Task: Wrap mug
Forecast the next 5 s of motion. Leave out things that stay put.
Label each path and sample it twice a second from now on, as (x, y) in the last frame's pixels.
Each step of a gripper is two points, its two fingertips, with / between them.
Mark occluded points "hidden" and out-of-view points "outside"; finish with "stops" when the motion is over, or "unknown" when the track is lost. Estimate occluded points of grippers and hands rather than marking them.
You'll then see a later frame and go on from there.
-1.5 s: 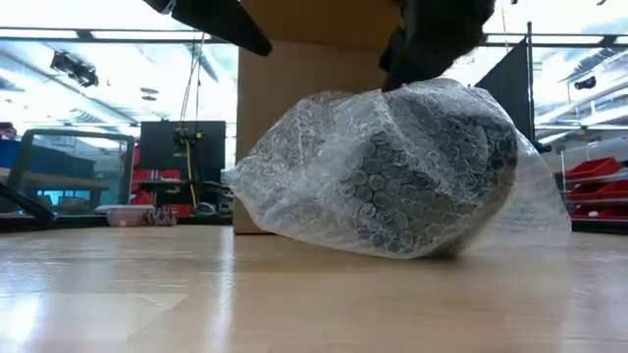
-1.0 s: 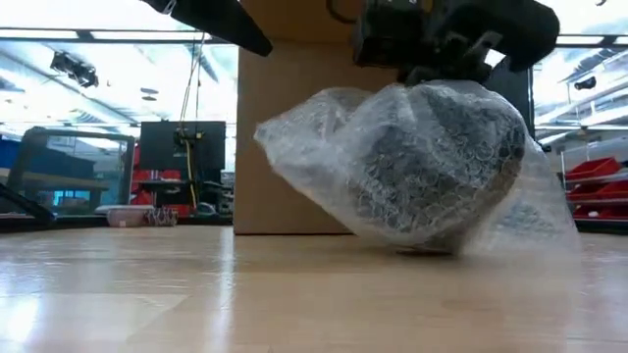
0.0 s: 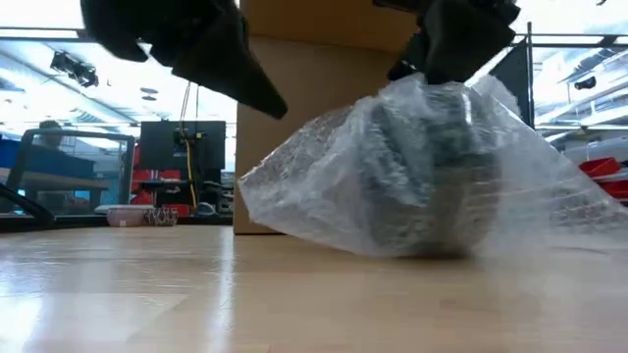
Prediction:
dark mug: (430, 172) (431, 171) (432, 171) (434, 171) (459, 172) (461, 172) (468, 172) (476, 172) (483, 173) stops
clear bubble wrap: (432, 172) (434, 171) (436, 171) (439, 171) (455, 169) (459, 169) (465, 169) (470, 170) (476, 171) stops
left gripper: (281, 117)/(286, 110) (300, 122)/(305, 115) (320, 126)/(325, 120) (339, 131)/(344, 125) (339, 131)/(344, 125) (339, 131)/(343, 125) (333, 126)/(338, 120) (328, 122)/(333, 115) (323, 117)/(328, 110) (322, 117)/(327, 110) (331, 112)/(337, 105)
right gripper: (422, 107)/(434, 110) (422, 111)/(434, 114) (422, 115)/(434, 118) (422, 120)/(434, 123) (418, 106)/(430, 109) (438, 120)/(449, 123) (448, 120)/(460, 123) (459, 121)/(470, 123) (469, 122)/(481, 124) (464, 124)/(476, 126) (476, 124)/(489, 126)

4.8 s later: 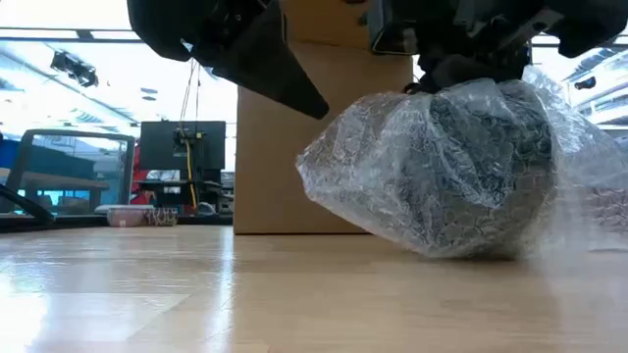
dark mug: (483, 173) (487, 173) (492, 174) (496, 175) (501, 170) (502, 168) (492, 165) (488, 168) (484, 171) (483, 173) (479, 173)
clear bubble wrap: (476, 171) (480, 171) (485, 172) (490, 173) (502, 168) (507, 164) (503, 163) (505, 163) stops
left gripper: (321, 118)/(327, 111) (345, 104)/(351, 97) (370, 91)/(376, 83) (394, 77)/(400, 70) (437, 86)/(443, 79) (428, 88)/(433, 81) (390, 92)/(396, 85) (388, 104)/(394, 97) (396, 119)/(401, 113) (398, 126)/(404, 119) (398, 125)/(404, 118)
right gripper: (461, 126)/(473, 127) (498, 122)/(512, 125) (536, 119)/(551, 122) (573, 116)/(591, 120) (584, 72)/(598, 76) (550, 51)/(564, 53) (519, 80)/(532, 82) (494, 86)/(508, 88) (470, 86)/(486, 88) (510, 20)/(540, 22) (489, 92)/(504, 95)

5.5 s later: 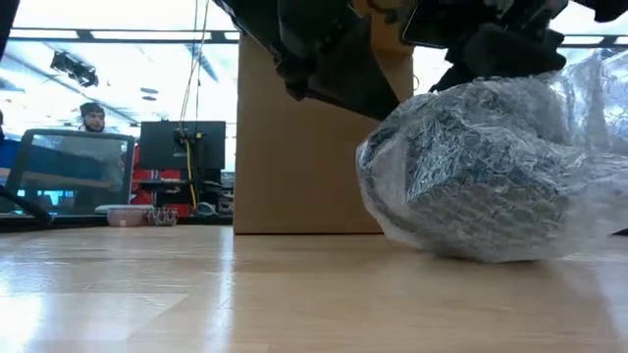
dark mug: (470, 173) (471, 173) (473, 173) (471, 174) (475, 175) (478, 175) (480, 175) (509, 175) (523, 176) (527, 176) (528, 176)
clear bubble wrap: (502, 165) (502, 167) (502, 168) (502, 171) (496, 172) (495, 173) (496, 174) (509, 176) (512, 176) stops
left gripper: (397, 124)/(403, 117) (398, 125)/(404, 118) (398, 126)/(404, 119) (399, 127)/(405, 120) (402, 132)/(408, 126) (405, 138)/(411, 131) (409, 145)/(415, 137) (438, 149)/(444, 140) (470, 155)/(475, 147) (475, 155)/(479, 147) (478, 157)/(482, 149)
right gripper: (483, 123)/(496, 126) (489, 120)/(503, 123) (495, 118)/(509, 120) (485, 130)/(498, 132) (480, 117)/(493, 119) (480, 118)/(493, 120) (484, 134)/(497, 136) (510, 135)/(523, 137) (524, 113)/(536, 115) (542, 127)/(553, 129) (540, 128)/(552, 130)

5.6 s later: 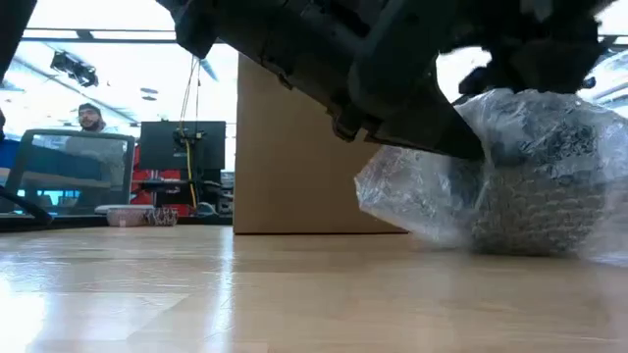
right gripper: (538, 129)/(549, 131) (518, 132)/(530, 134) (526, 120)/(538, 122) (526, 132)/(538, 134) (515, 100)/(527, 102) (528, 127)/(540, 129) (534, 122)/(546, 124) (540, 116)/(551, 118) (527, 109)/(539, 111) (512, 99)/(524, 101) (526, 105)/(538, 108)

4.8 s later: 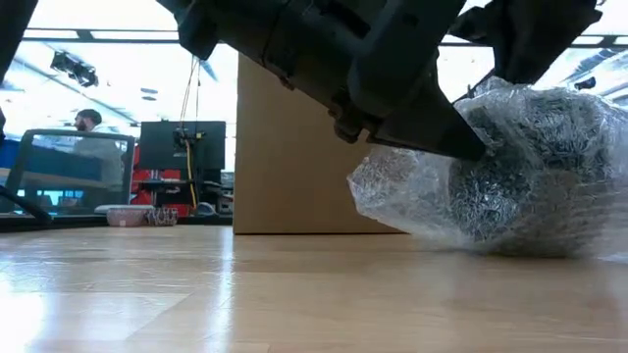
dark mug: (531, 175) (536, 173) (543, 172) (544, 173) (550, 173) (555, 172) (558, 172) (559, 172) (563, 171) (571, 170) (579, 172)
clear bubble wrap: (511, 173) (516, 171) (522, 170) (523, 172) (529, 172) (534, 172) (537, 172) (539, 172) (542, 171) (550, 169) (557, 172)
right gripper: (502, 92)/(514, 95) (542, 110)/(555, 112) (528, 105)/(540, 107) (503, 102)/(515, 104) (525, 108)/(537, 110) (553, 115)/(564, 116) (553, 117)/(565, 119) (534, 112)/(546, 114) (526, 102)/(540, 104) (568, 104)/(588, 104) (592, 56)/(626, 54)

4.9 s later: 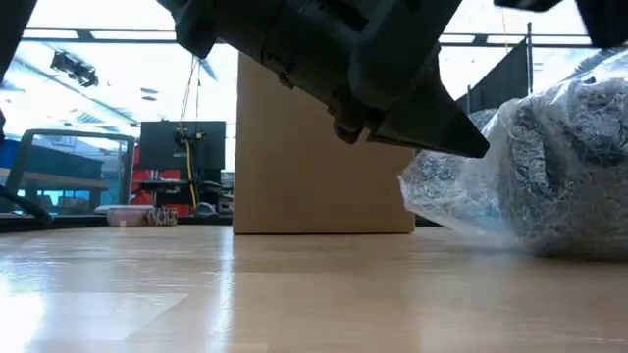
dark mug: (580, 173) (577, 172) (575, 172) (553, 162) hidden hidden hidden hidden hidden hidden hidden
clear bubble wrap: (557, 172) (556, 172) (554, 172) (543, 165) hidden hidden hidden hidden hidden hidden hidden
left gripper: (483, 157)/(488, 149) (484, 155)/(489, 148) (486, 154)/(491, 146) (488, 149)/(493, 141) (426, 186)/(434, 179) (322, 251)/(334, 246) (408, 226)/(414, 220) (512, 76)/(517, 67) (521, 43)/(525, 33) (525, 29)/(529, 20) (526, 29)/(530, 20)
right gripper: (601, 51)/(626, 47) (555, 78)/(626, 82) (510, 106)/(626, 118) (505, 113)/(611, 144) outside outside outside outside outside outside outside

